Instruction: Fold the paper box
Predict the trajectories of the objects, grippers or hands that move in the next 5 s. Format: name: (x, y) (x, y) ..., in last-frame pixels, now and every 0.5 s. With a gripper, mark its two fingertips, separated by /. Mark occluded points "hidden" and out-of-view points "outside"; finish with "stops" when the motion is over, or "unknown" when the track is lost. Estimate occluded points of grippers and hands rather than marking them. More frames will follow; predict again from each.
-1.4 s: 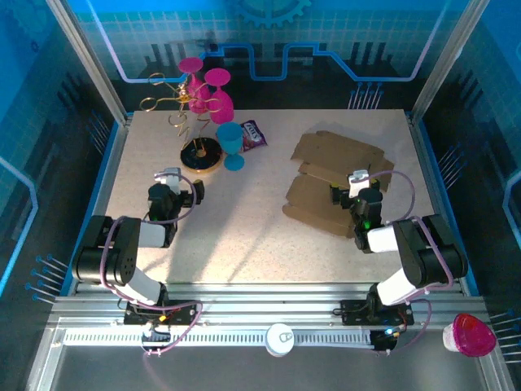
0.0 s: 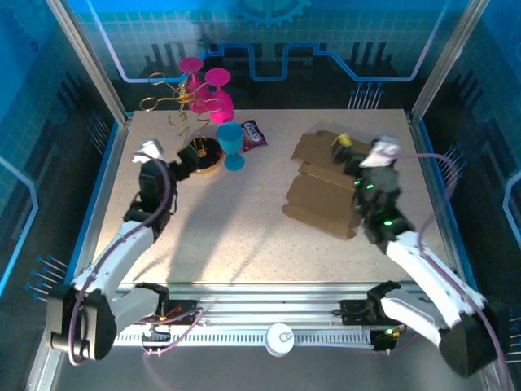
brown cardboard box: (335, 182) (335, 182) (335, 182) (335, 182) (337, 181) (337, 181) (335, 180) (330, 177) (327, 180) (324, 183) (322, 185)
robot's left gripper: (160, 161)/(186, 149) (245, 221)/(256, 209) (293, 230)/(300, 219) (302, 222)/(306, 213) (296, 212)/(296, 211) (282, 210)/(284, 204) (303, 228)/(308, 217) (305, 222)/(308, 211) (272, 228)/(276, 215) (271, 233)/(277, 220) (277, 230)/(282, 216)
robot's right gripper: (345, 138)/(377, 145) (335, 203)/(350, 213) (339, 212)/(351, 223) (346, 216)/(356, 227) (353, 213)/(364, 225) (355, 199)/(368, 212) (347, 201)/(354, 209) (340, 202)/(345, 208) (313, 217)/(318, 225) (356, 166)/(363, 175) (349, 180)/(356, 188)

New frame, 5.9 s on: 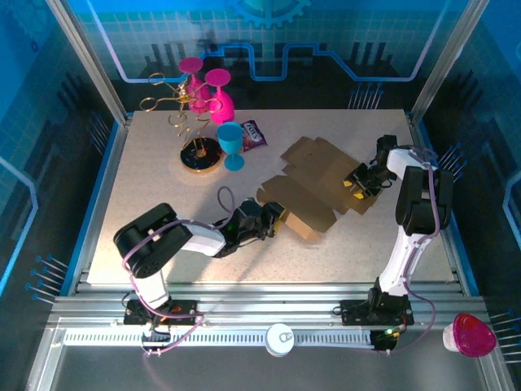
brown cardboard box: (317, 186) (317, 184) (317, 184) (318, 184) (318, 183) (318, 187) (318, 188) (309, 191) (296, 194) (284, 197) (282, 198)
robot's left gripper: (280, 220)/(283, 210) (279, 216)/(283, 206) (279, 212)/(281, 205) (278, 208)/(281, 199) (278, 205)/(278, 203) (268, 202)/(268, 202) (266, 205)/(269, 200) (272, 209)/(278, 201) (244, 213)/(250, 205) (228, 222)/(235, 215) (226, 230)/(233, 224)
robot's right gripper: (346, 186)/(353, 195) (346, 187)/(353, 196) (346, 188)/(353, 197) (346, 188)/(353, 197) (346, 189)/(353, 198) (347, 182)/(356, 193) (365, 168)/(377, 181) (347, 186)/(360, 198) (322, 195)/(335, 208) (330, 174)/(343, 183) (321, 182)/(334, 190)

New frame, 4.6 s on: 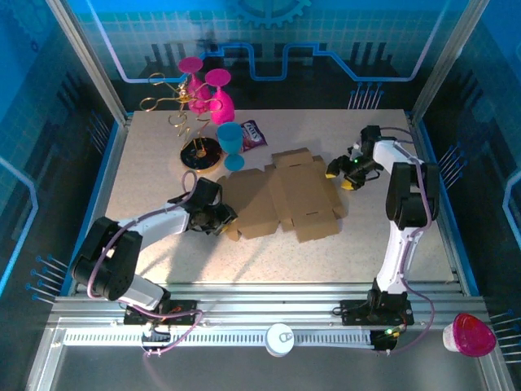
brown cardboard box: (282, 198) (282, 198) (284, 197) (285, 197) (290, 191) (304, 175) (312, 165) (317, 157) (335, 151) (329, 165) (322, 177)
robot's left gripper: (227, 226)/(234, 219) (226, 229)/(233, 223) (227, 227)/(234, 221) (228, 225)/(235, 220) (228, 222)/(237, 215) (266, 176)/(289, 174) (317, 178)/(337, 203) (321, 163)/(330, 172) (313, 132)/(313, 133) (289, 139)/(290, 140) (285, 166)/(286, 166)
robot's right gripper: (327, 177)/(340, 186) (322, 181)/(334, 189) (330, 177)/(337, 186) (338, 182)/(339, 186) (343, 176)/(344, 176) (358, 152)/(358, 153) (358, 136)/(359, 137) (359, 134)/(360, 135) (371, 99)/(379, 120) (368, 89)/(375, 113) (329, 124)/(335, 147)

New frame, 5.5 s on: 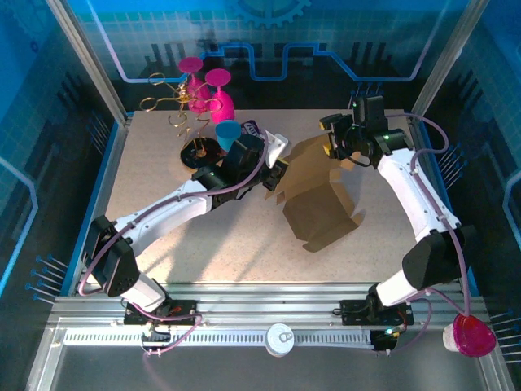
robot's left gripper: (284, 164)/(285, 164) (284, 164)/(285, 165) (258, 149)/(272, 146) (275, 156)/(282, 144) (283, 163)/(291, 151) (287, 165)/(296, 152) (293, 154)/(293, 154) (264, 146)/(271, 137) (243, 206)/(244, 205) (271, 197)/(274, 191) (277, 190)/(281, 183)
robot's right gripper: (321, 127)/(325, 144) (321, 137)/(322, 141) (320, 148)/(320, 149) (319, 146)/(319, 146) (319, 146)/(319, 146) (318, 145)/(318, 146) (320, 145)/(320, 145) (330, 148)/(330, 149) (339, 145)/(339, 145) (341, 142)/(341, 142) (341, 140)/(341, 140)

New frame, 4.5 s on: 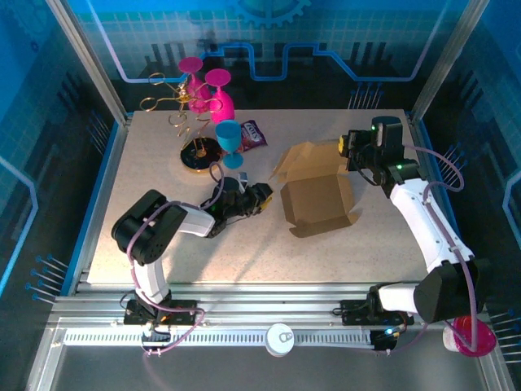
robot's left gripper: (271, 197)/(274, 191) (277, 190)/(281, 183) (275, 189)/(280, 181) (265, 189)/(269, 180) (276, 188)/(279, 179) (277, 193)/(284, 186) (259, 201)/(272, 193) (221, 204)/(235, 195) (237, 198)/(251, 193) (263, 194)/(273, 196) (273, 195)/(276, 196)
robot's right gripper: (341, 142)/(341, 142) (341, 140)/(341, 140) (340, 142)/(340, 143) (340, 142)/(340, 143) (340, 144)/(340, 144) (341, 144)/(341, 144) (338, 143)/(338, 143) (318, 157)/(318, 157) (314, 162)/(314, 163) stops

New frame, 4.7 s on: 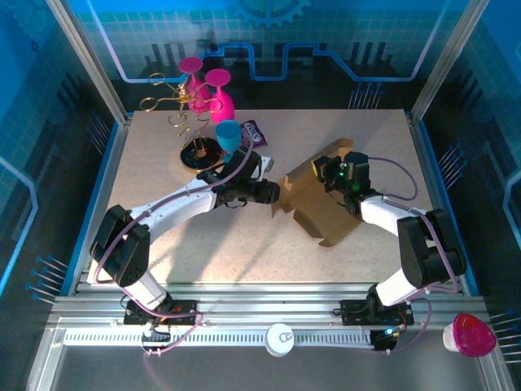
brown cardboard box: (322, 194) (314, 195) (308, 195) (307, 195) (310, 196) (314, 196) (317, 195) (321, 193) (319, 189) (307, 183) (302, 180)
robot's left gripper: (267, 192)/(277, 194) (275, 193)/(275, 194) (255, 181)/(260, 181) (230, 172)/(241, 168) (244, 200)/(249, 199) (264, 206)/(271, 209) (270, 203)/(278, 207) (277, 204)/(284, 208) (277, 199)/(287, 203) (258, 187)/(269, 191) (260, 188)/(270, 192)
robot's right gripper: (314, 162)/(314, 162) (314, 161)/(314, 161) (302, 165)/(302, 165) (303, 164)/(303, 164) (306, 166)/(306, 166) (304, 166)/(304, 167) (306, 166)/(306, 166) (309, 165)/(309, 165) (311, 161)/(310, 161) (296, 158)/(296, 158) (294, 159)/(294, 159)

